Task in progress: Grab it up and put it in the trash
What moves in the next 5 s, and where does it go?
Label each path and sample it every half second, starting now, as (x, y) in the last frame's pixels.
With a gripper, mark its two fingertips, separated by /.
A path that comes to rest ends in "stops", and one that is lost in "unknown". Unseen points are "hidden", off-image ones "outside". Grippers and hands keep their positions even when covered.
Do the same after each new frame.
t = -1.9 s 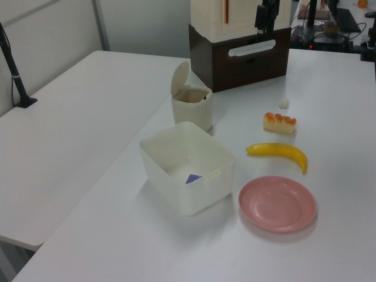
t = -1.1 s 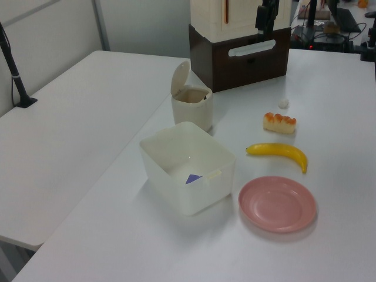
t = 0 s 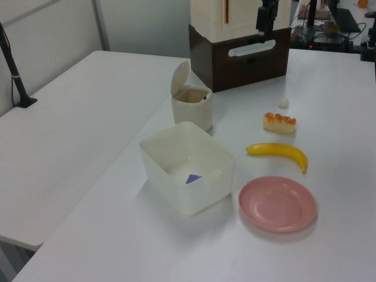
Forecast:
gripper: (268, 34)/(261, 43) (269, 34)/(261, 43) (268, 34)/(262, 43) (271, 36)/(265, 45) (286, 43)/(280, 51) (290, 53)/(284, 62) (298, 66)/(291, 76) (296, 80)/(289, 90) (295, 86)/(288, 95) (297, 95)/(291, 105) (294, 93)/(288, 103)

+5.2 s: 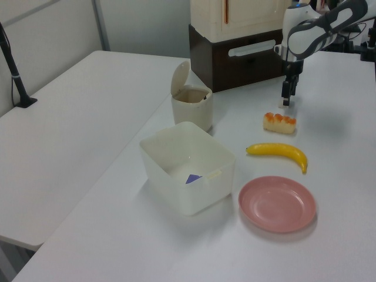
white crumpled paper ball: (284, 103) (284, 103) (284, 103) (283, 103) (280, 99) (271, 79) (256, 77) (236, 81) (218, 83) (208, 82) (198, 85)
gripper: (293, 95)/(287, 105) (287, 101)/(283, 109) (285, 102)/(283, 108) (283, 104)/(282, 107) (280, 101)/(279, 104) (270, 80)/(269, 83) (255, 75)/(255, 79) (234, 82)/(235, 86) (217, 82)/(217, 87) (207, 85)/(207, 89) (198, 84)/(197, 89)

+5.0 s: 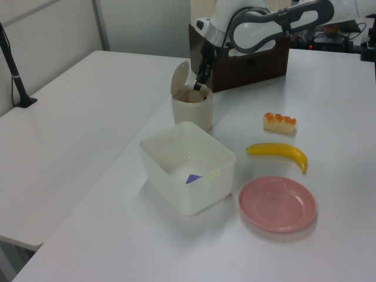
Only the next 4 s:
gripper: (198, 84)/(197, 89) (199, 77)/(197, 90) (199, 75)/(197, 88) (215, 73)/(212, 85) (243, 54)/(240, 65) (257, 46)/(251, 55) (264, 42)/(256, 50) (267, 33)/(258, 41) (268, 27)/(259, 36)

